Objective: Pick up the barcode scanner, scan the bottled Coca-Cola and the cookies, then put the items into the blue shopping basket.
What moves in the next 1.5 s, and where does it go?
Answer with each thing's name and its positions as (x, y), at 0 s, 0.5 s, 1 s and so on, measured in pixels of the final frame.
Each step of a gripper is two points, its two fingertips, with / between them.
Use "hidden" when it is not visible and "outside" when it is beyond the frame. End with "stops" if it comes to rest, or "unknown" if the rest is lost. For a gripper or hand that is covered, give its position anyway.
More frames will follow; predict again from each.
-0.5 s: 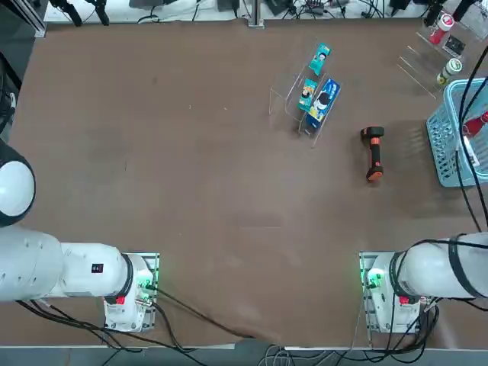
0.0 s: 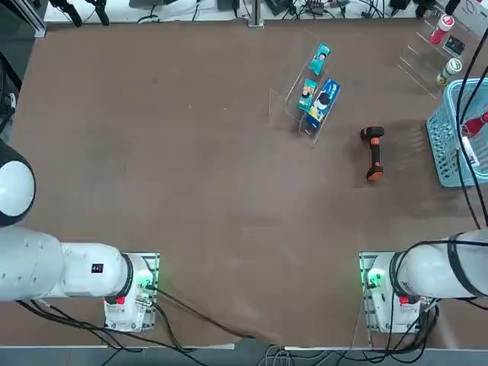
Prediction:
right gripper: (418, 17)/(447, 13) (413, 19)/(441, 17) (409, 20)/(438, 19) (408, 21)/(436, 20)

